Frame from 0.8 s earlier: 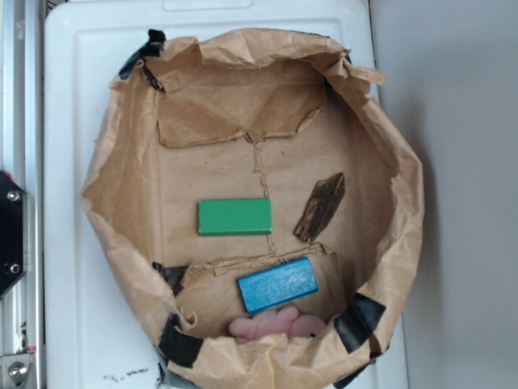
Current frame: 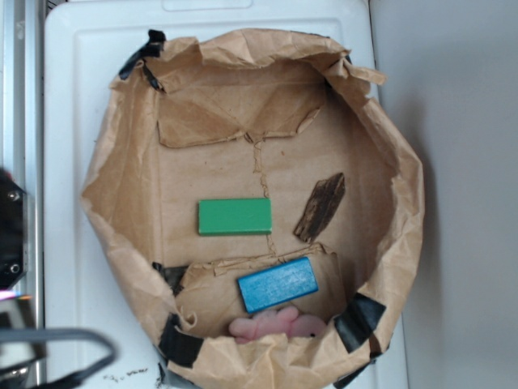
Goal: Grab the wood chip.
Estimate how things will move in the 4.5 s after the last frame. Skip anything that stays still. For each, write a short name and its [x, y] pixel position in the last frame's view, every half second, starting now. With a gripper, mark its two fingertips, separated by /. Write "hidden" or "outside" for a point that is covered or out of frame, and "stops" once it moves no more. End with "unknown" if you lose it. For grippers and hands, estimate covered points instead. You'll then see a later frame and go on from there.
robot's right gripper: outside outside/[11, 357] [107, 258]/[143, 366] [253, 227]/[301, 300] [258, 203]/[307, 270] [271, 202]/[316, 264] [294, 184]/[346, 239] [304, 175]/[361, 227] [303, 195]/[353, 243] [305, 219]/[332, 247]

